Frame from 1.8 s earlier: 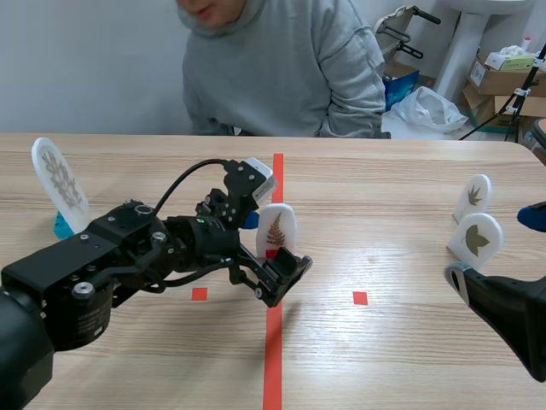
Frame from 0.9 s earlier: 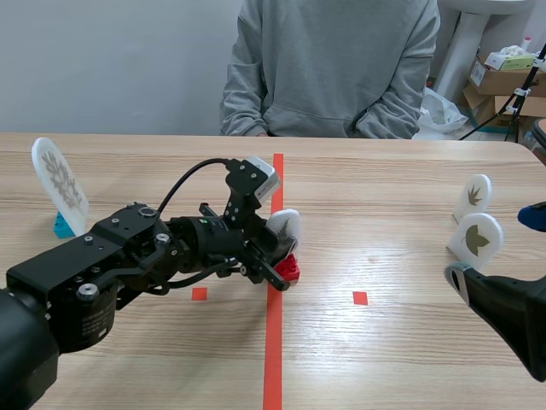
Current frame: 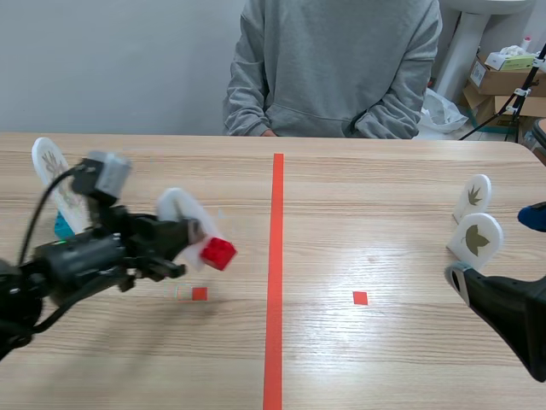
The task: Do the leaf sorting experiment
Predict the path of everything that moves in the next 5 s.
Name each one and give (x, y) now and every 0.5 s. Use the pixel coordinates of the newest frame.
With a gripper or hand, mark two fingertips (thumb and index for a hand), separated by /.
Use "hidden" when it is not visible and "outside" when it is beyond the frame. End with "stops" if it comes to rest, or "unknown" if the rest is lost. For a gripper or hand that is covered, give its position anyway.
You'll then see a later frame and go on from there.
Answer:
small brown fern card with red brick base: (195, 229) (72, 220) (46, 230) (45, 237) stops
large green fern card: hidden hidden hidden hidden hidden (289, 155) (275, 187) stops
hand on the left: (277, 138)/(271, 145) outside (287, 138)/(282, 145) (285, 138)/(280, 145) (285, 124)/(286, 136) (283, 163)/(276, 177) (286, 218)/(257, 227) (271, 209)/(246, 221) outside outside outside
robot's left gripper: (187, 226)/(188, 227) (56, 214)/(57, 214) (50, 230)/(51, 230) (36, 228)/(64, 228) outside/(62, 271) (48, 319)/(101, 377) (87, 244)/(149, 309) stops

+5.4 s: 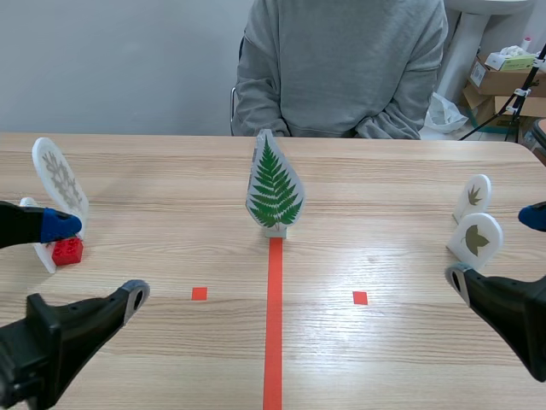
large green fern card: (275, 186) (275, 186) (275, 186) (276, 187) (278, 189) (279, 196) (274, 211) (159, 245) (52, 260) (19, 257) (16, 258)
robot's left gripper: (89, 235)/(148, 290) (196, 223)/(236, 258) (249, 203)/(292, 232) (268, 201)/(313, 229) (285, 205)/(308, 219) (295, 209)/(299, 211) (302, 215)/(302, 215) (183, 260)/(183, 260) (41, 245)/(41, 245) (40, 249)/(40, 249) (20, 248)/(60, 252)

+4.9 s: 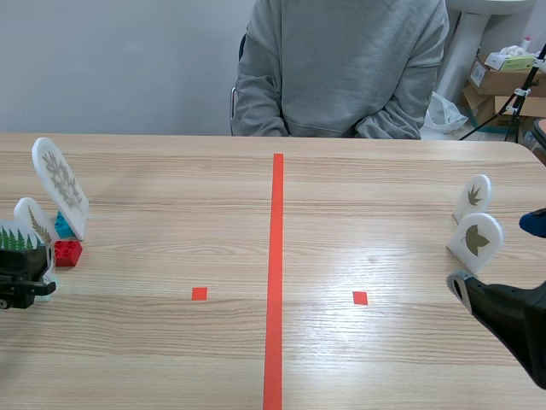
red and green leaf sprig card: hidden hidden hidden (344, 58) (279, 180) stops
hand on the left: outside outside outside (309, 82)/(311, 97) (290, 226)/(265, 221) outside outside outside outside outside outside
robot's left gripper: (27, 249)/(53, 251) (3, 253)/(67, 257) outside/(17, 330) (56, 233)/(132, 281) (95, 260)/(172, 307) (95, 258)/(171, 305) (95, 252)/(172, 298) (95, 252)/(172, 298) (98, 242)/(170, 284) (178, 253)/(226, 287) (237, 174)/(283, 200)

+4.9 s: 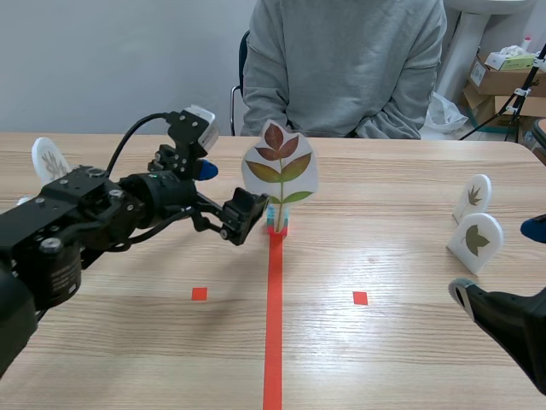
red and green leaf sprig card: (279, 176) (279, 176) (279, 176) (281, 178) (285, 182) (265, 192) (133, 203) (45, 215) (29, 234) (27, 239) (28, 240)
hand on the left: outside outside outside outside outside outside outside outside (275, 147)/(266, 157) (307, 123)/(303, 135) (348, 93)/(349, 108)
hand on the right: outside outside outside outside outside outside outside (300, 117)/(288, 129) (300, 85)/(288, 95) outside outside
robot's left gripper: (222, 177)/(268, 203) (269, 178)/(316, 205) (273, 181)/(309, 201) (290, 188)/(292, 190) (298, 196)/(298, 196) (292, 210)/(292, 210) (148, 210)/(148, 210) (62, 232)/(62, 232) (36, 242)/(36, 242) (22, 240)/(56, 243) (10, 278)/(67, 291)
robot's right gripper: (453, 276)/(520, 225) (453, 276)/(520, 225) (453, 276)/(520, 225) (453, 276)/(520, 225) (453, 276)/(520, 225) (453, 276)/(520, 225) (452, 265)/(520, 214) stops

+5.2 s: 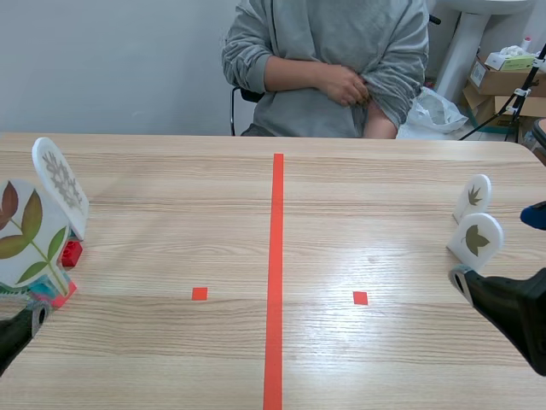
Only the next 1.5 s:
hand on the left: (364, 81)/(368, 97) (358, 84)/(365, 100) (353, 86)/(362, 102) (353, 86)/(362, 102)
robot's left gripper: outside/(52, 313) (34, 189)/(99, 231) (99, 183)/(163, 222) (111, 192)/(174, 234)
robot's right gripper: (452, 264)/(520, 212) (451, 261)/(519, 211) (448, 254)/(515, 206) (448, 254)/(515, 206)

